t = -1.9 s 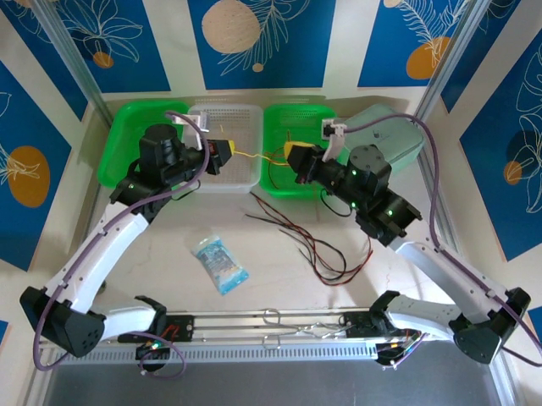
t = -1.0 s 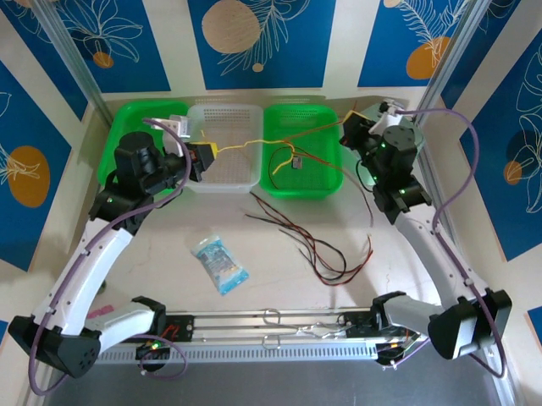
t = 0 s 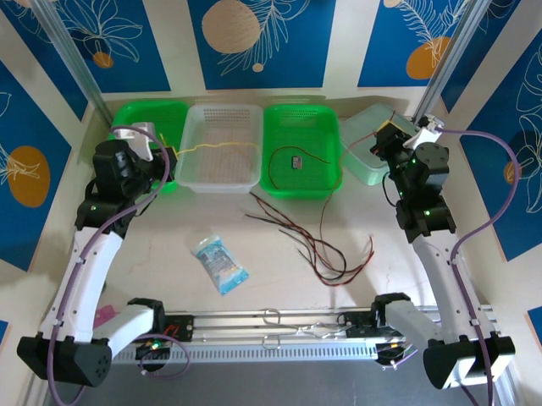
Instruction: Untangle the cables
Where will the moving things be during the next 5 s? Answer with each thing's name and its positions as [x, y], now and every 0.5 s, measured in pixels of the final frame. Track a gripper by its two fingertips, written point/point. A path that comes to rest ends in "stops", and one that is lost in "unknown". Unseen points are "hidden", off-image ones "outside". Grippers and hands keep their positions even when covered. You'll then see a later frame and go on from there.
yellow cable: [210, 145] [213, 139] [212, 146] [205, 151] [207, 156] [207, 155] [212, 152] [222, 152] [223, 153] stops
red cable: [343, 169] [336, 150] [316, 89] [301, 100] [301, 156] [300, 162] stops
robot's left gripper: [172, 150]/[172, 150] [175, 142]/[176, 142] [175, 151]/[176, 151] [169, 157]/[169, 157] [172, 159]/[173, 159] [169, 156]/[170, 156] [186, 138]/[186, 138] [215, 122]/[215, 122] [227, 121]/[227, 121] [221, 127]/[221, 127] [222, 135]/[222, 136]
robot's right gripper: [389, 124]/[389, 124] [378, 89]/[378, 89] outside [316, 62]/[316, 62] [305, 156]/[305, 156] [298, 149]/[318, 154] [314, 139]/[338, 145] [323, 145]/[347, 152] [324, 149]/[348, 156] stops

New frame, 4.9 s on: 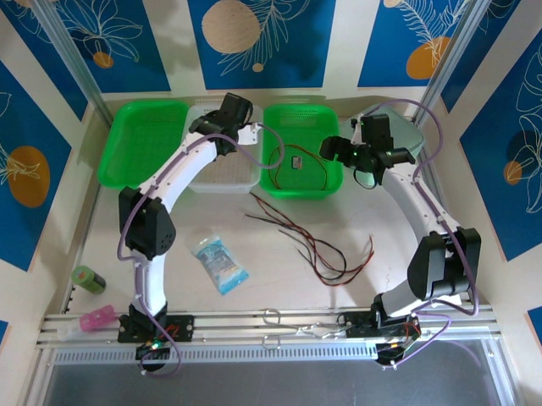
red cable: [316, 244] [316, 244] [316, 244] [316, 244] [316, 244] [316, 244] [314, 244] [310, 240] [301, 216] [292, 198] [286, 188]
black cable: [308, 240] [308, 240] [308, 240] [308, 240] [308, 240] [308, 240] [307, 239] [304, 234] [297, 212] [287, 192] [279, 179]
robot's left gripper: [220, 133]/[220, 134] [235, 132]/[238, 154] [224, 114]/[242, 133] [218, 160]/[240, 169] [236, 208]/[258, 217] [235, 209]/[257, 217] [231, 207]/[254, 214] [227, 205]/[252, 209] [206, 159]/[230, 156] [234, 174]/[247, 162] [253, 157]/[255, 145]
robot's right gripper: [326, 150]/[350, 157] [342, 146]/[366, 155] [337, 155]/[361, 163] [310, 210]/[333, 211] [311, 246]/[323, 246] [310, 244]/[316, 243] [310, 245]/[313, 245] [306, 237]/[306, 237] [304, 215]/[304, 215] [294, 187]/[294, 187] [286, 184]/[286, 184]

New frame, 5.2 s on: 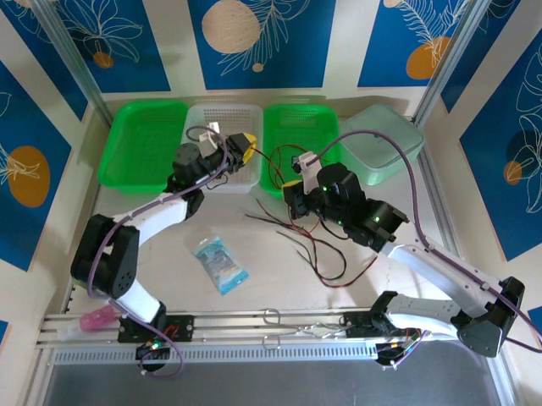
red cable: [284, 184] [262, 195] [245, 205] [240, 207] [240, 207] [240, 206] [243, 203] stops
black cable: [277, 176] [255, 181] [238, 190] [233, 194] [234, 194] [234, 193] [237, 191] [240, 189] stops
robot's left gripper: [253, 144]/[254, 138] [253, 142]/[253, 142] [240, 163]/[241, 163] [241, 168]/[242, 168] [241, 168]/[241, 168] [241, 168]/[241, 169] [234, 164]/[244, 171] [237, 144]/[242, 146] [243, 137]/[246, 138] stops
robot's right gripper: [286, 187]/[286, 187] [298, 177]/[315, 172] [281, 151]/[293, 147] [241, 144]/[246, 142] [234, 156]/[238, 154] [233, 158]/[233, 158] [244, 151]/[245, 151] [245, 155]/[245, 155] [243, 160]/[243, 160] [246, 157]/[246, 157] [248, 155]/[249, 155]

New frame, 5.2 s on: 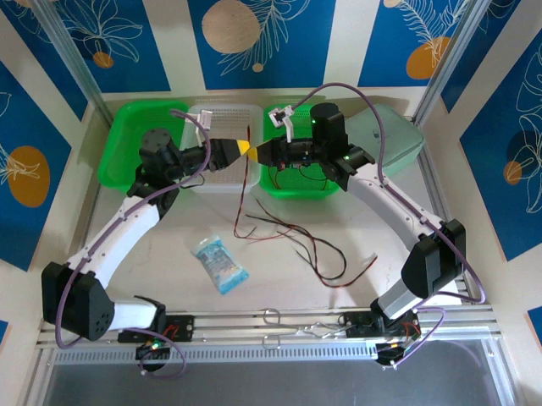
red cable: [247, 201] [248, 202] [249, 202] [251, 201] [255, 200] [259, 197] [259, 195] [260, 201] [262, 205] stops
black cable: [242, 189] [243, 190] [243, 190] [245, 189] [248, 188] [252, 186] [251, 187] [254, 189] stops
robot's left gripper: [245, 144]/[247, 144] [245, 145]/[247, 145] [246, 145]/[246, 145] [246, 144]/[246, 144] [242, 144]/[242, 144] [237, 145]/[237, 145] [232, 147]/[232, 147] [235, 151]/[235, 151] [241, 156]/[241, 156] [243, 148]/[247, 147] [248, 148]/[249, 148]
robot's right gripper: [249, 153]/[249, 153] [247, 155]/[247, 155] [247, 156]/[247, 156] [249, 154]/[249, 154] [253, 152]/[253, 152] [260, 147]/[260, 147] [267, 145]/[267, 145] [255, 147]/[255, 147] stops

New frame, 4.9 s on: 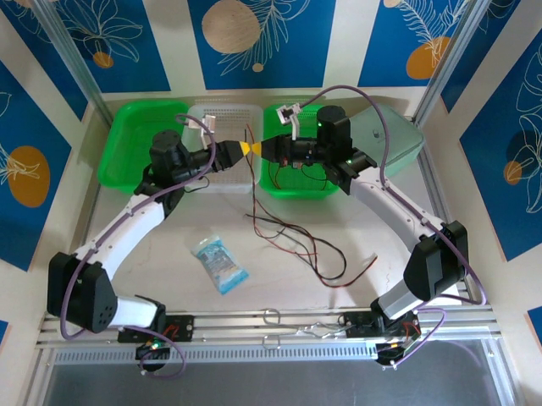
red cable: [263, 207] [267, 207] [271, 173] [289, 156] [320, 149] [347, 143] [334, 140] [297, 164] [295, 168] stops
black cable: [257, 192] [256, 193] [253, 171] [243, 150] [191, 167] [139, 186] [137, 181] [141, 182] [144, 173] [142, 137] [140, 101]
robot's left gripper: [246, 148]/[249, 147] [236, 152]/[236, 152] [211, 150]/[212, 150] [193, 137]/[194, 137] [151, 142]/[151, 142] [100, 164]/[100, 164] [108, 161]/[109, 161] [114, 164]/[114, 163] [117, 154]/[117, 154] [115, 113]/[115, 113] [104, 44]/[104, 44]
robot's right gripper: [253, 148]/[253, 148] [267, 142]/[268, 142] [297, 137]/[297, 137] [333, 122]/[333, 122] [370, 124]/[370, 124] [393, 131]/[393, 131] [370, 84]/[370, 84] [307, 158]/[307, 158] [302, 171]/[314, 170] [307, 142]/[333, 139] [308, 158]/[334, 155]

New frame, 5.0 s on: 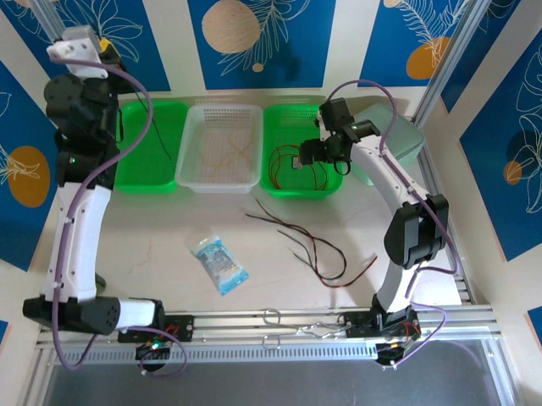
black cable: [140, 101] [146, 122] [151, 143] [155, 156] stops
red and black twisted cable pair: [317, 252] [317, 252] [317, 252] [317, 252] [317, 252] [317, 252] [317, 252] [317, 252] [318, 251] [312, 227] [307, 211]
robot's left gripper: [103, 43]/[103, 43] [109, 78]/[109, 78] [150, 133]/[150, 133] [155, 155]/[162, 151] [136, 136]/[155, 126] [168, 143]/[190, 137] [200, 185]/[221, 182] [204, 189]/[224, 186] [206, 186]/[226, 182] [210, 167]/[231, 164] [225, 159]/[243, 154]
robot's right gripper: [308, 158]/[334, 155] [310, 155]/[336, 154] [309, 161]/[335, 162] [314, 165]/[340, 166] [314, 164]/[340, 165] [300, 212]/[324, 209] [307, 244]/[320, 243] [312, 246]/[320, 246] [317, 245]/[317, 245] [314, 218]/[314, 218] [312, 191]/[312, 191]

